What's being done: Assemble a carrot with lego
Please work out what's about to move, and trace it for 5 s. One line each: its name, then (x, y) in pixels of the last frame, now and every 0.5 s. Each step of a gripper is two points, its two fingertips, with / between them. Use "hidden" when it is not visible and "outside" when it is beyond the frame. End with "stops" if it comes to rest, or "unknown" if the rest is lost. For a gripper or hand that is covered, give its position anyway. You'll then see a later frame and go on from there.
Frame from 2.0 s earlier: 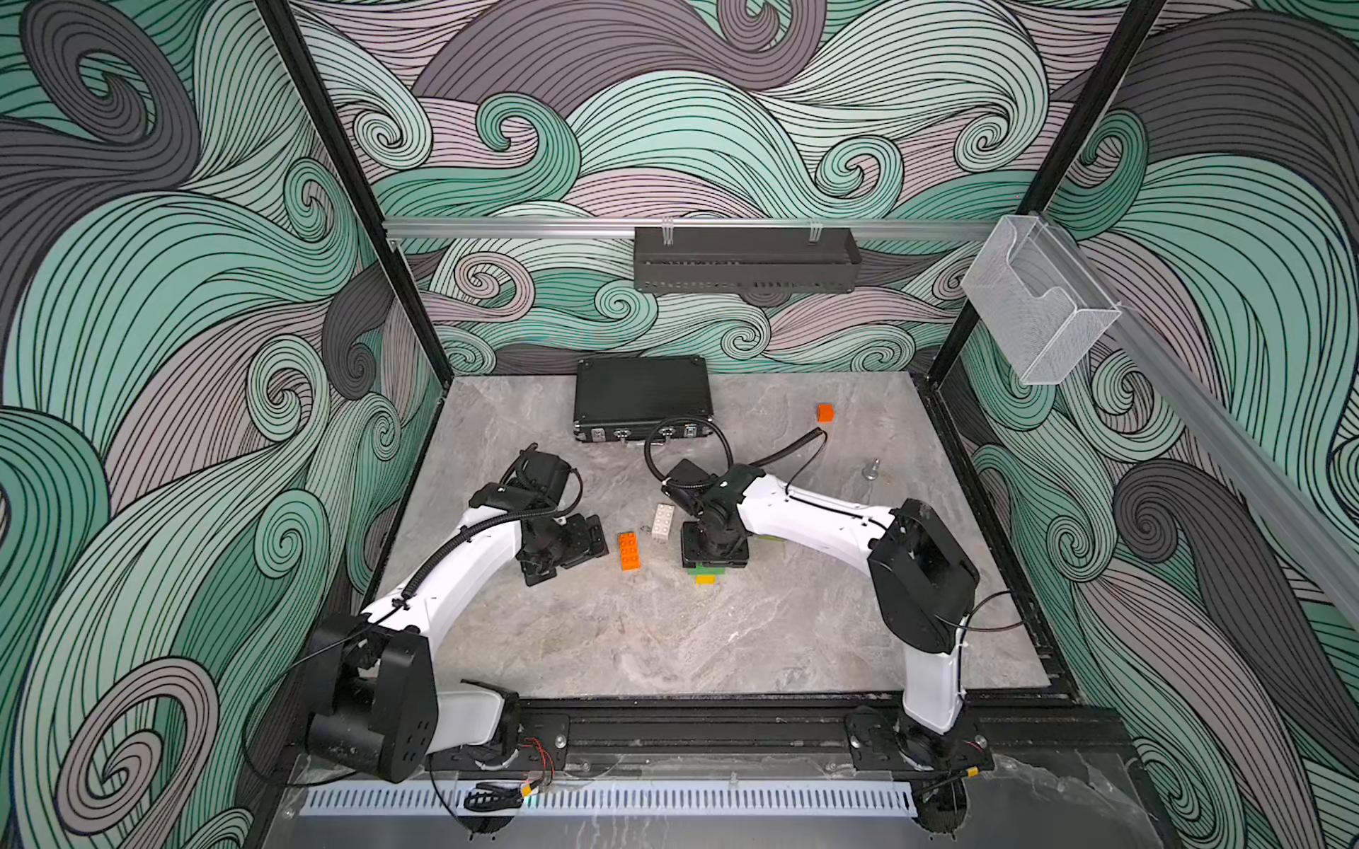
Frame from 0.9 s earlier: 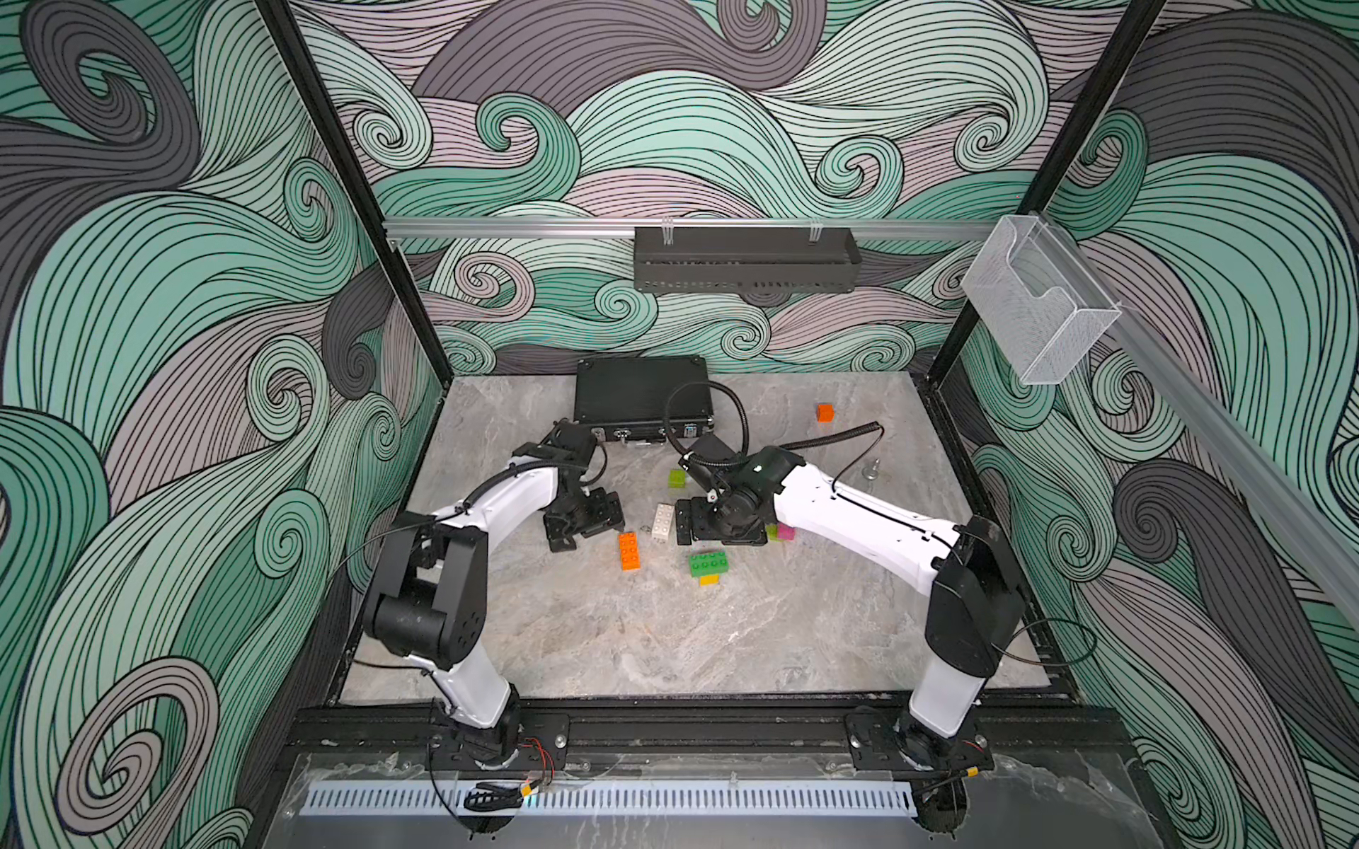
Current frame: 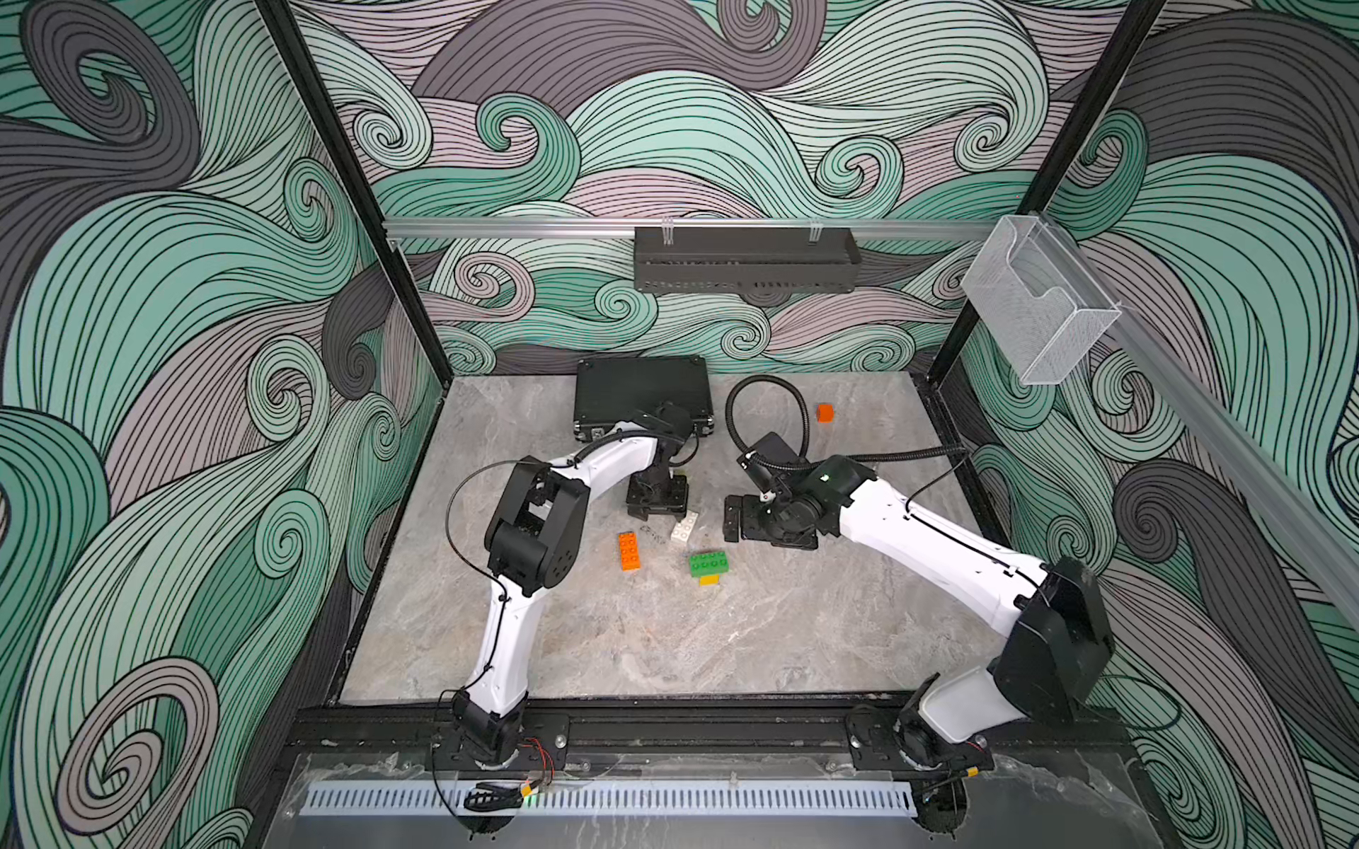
white lego brick: (684, 526) hidden hidden hidden hidden hidden hidden (696, 501) (702, 523) (705, 545) (707, 550)
robot's left gripper: (649, 519)/(679, 520) (596, 509)/(634, 502) (576, 541)/(619, 528) stops
robot's right gripper: (726, 528)/(781, 535) (684, 517)/(727, 498) (677, 537)/(701, 501) (672, 544)/(694, 505) (675, 545)/(693, 512) (672, 543)/(692, 507) (678, 542)/(695, 515) (675, 520)/(694, 499) (687, 518)/(719, 509) (689, 545)/(723, 540) (692, 544)/(726, 540)

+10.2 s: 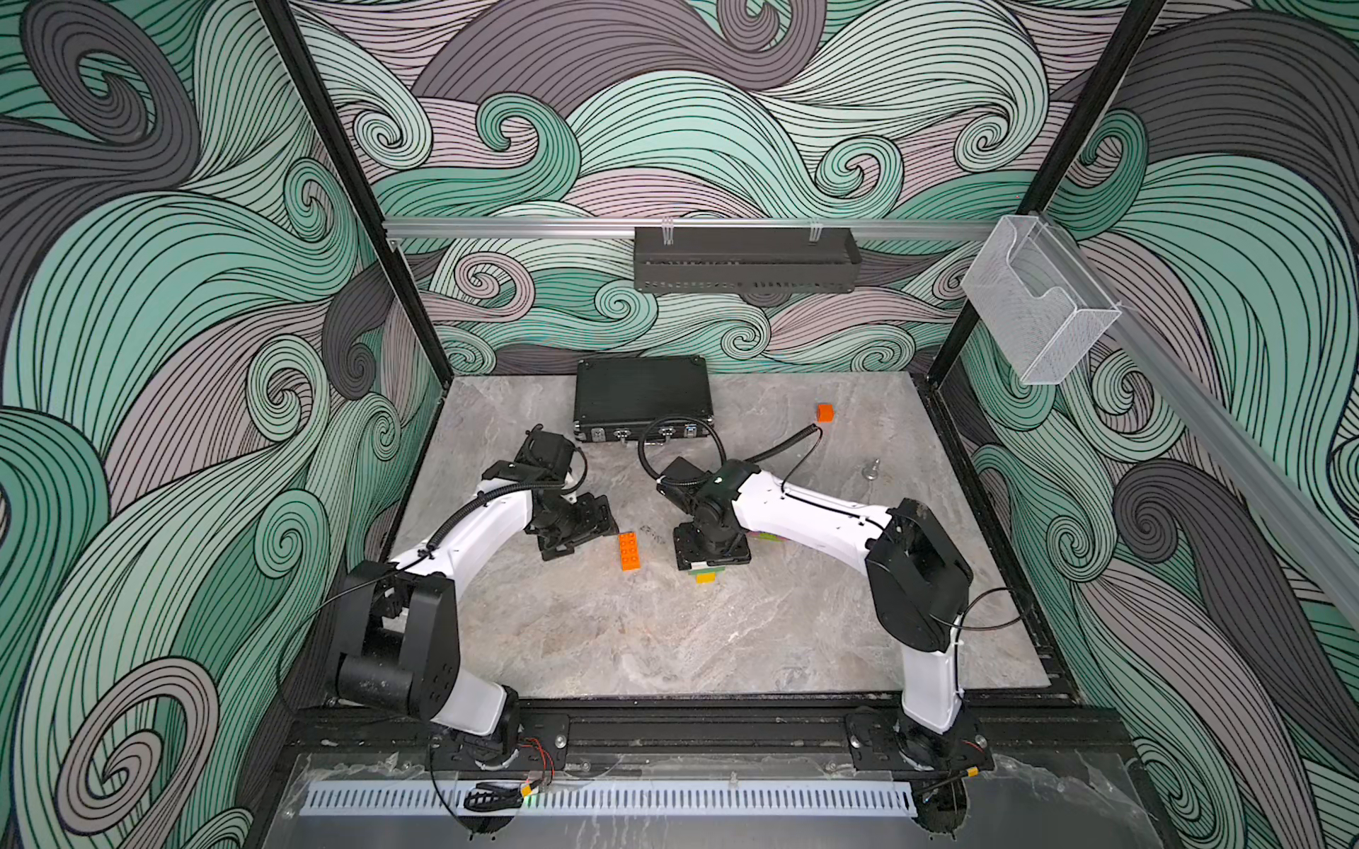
long orange lego brick: (629, 550) (629, 550) (629, 552) (646, 533) (644, 531) (643, 531) (643, 531) (643, 531) (635, 525) (680, 544) (707, 552)
robot's left gripper: (576, 549)/(617, 531) (591, 563)/(632, 550) (620, 568)/(661, 549) (651, 539)/(690, 520) (614, 525)/(660, 519) (621, 538)/(666, 527) (626, 537)/(665, 527) (629, 534)/(659, 527) (620, 530)/(652, 523) (664, 546)/(700, 540) (690, 552)/(726, 549)
robot's right gripper: (686, 563)/(726, 560) (675, 546)/(729, 543) (700, 516)/(757, 518) (718, 515)/(775, 519) (720, 515)/(777, 520) (737, 509)/(792, 519) (737, 508)/(792, 518) (736, 510)/(791, 521) (742, 520)/(795, 533) (758, 531)/(804, 551) (764, 538)/(803, 562)

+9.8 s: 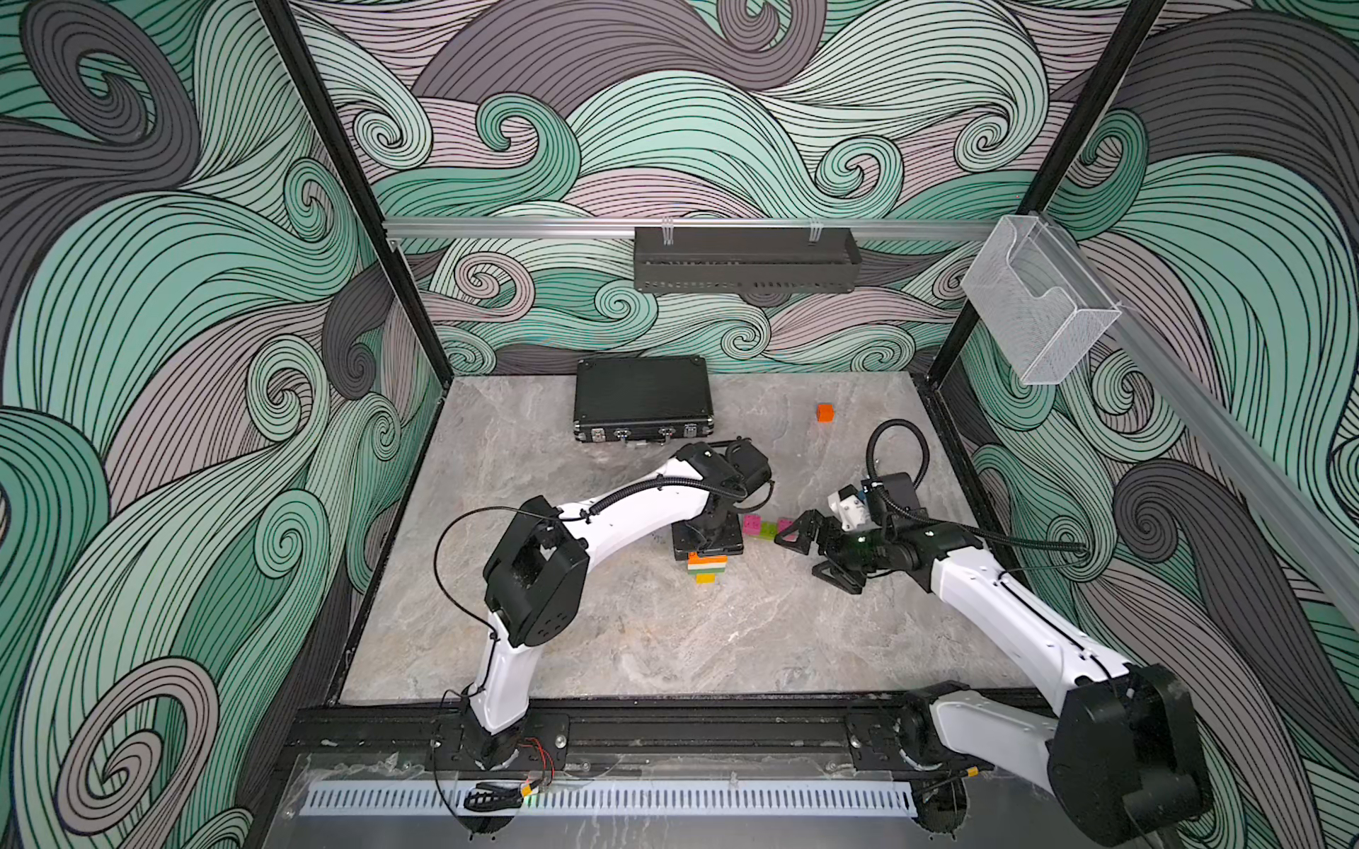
robot's left gripper: (688, 559)/(723, 555) (683, 559)/(724, 556) (675, 543)/(729, 537) (607, 534)/(659, 519) (576, 561)/(627, 542) (571, 565)/(620, 543) stops
robot's right gripper: (776, 540)/(811, 570) (776, 540)/(811, 570) (772, 527)/(810, 555) (710, 477)/(754, 487) (659, 464)/(704, 465) (660, 475)/(696, 472) (667, 477)/(693, 476) (676, 479)/(689, 479) (698, 471)/(712, 470) (714, 521)/(730, 520) (708, 542)/(723, 541)

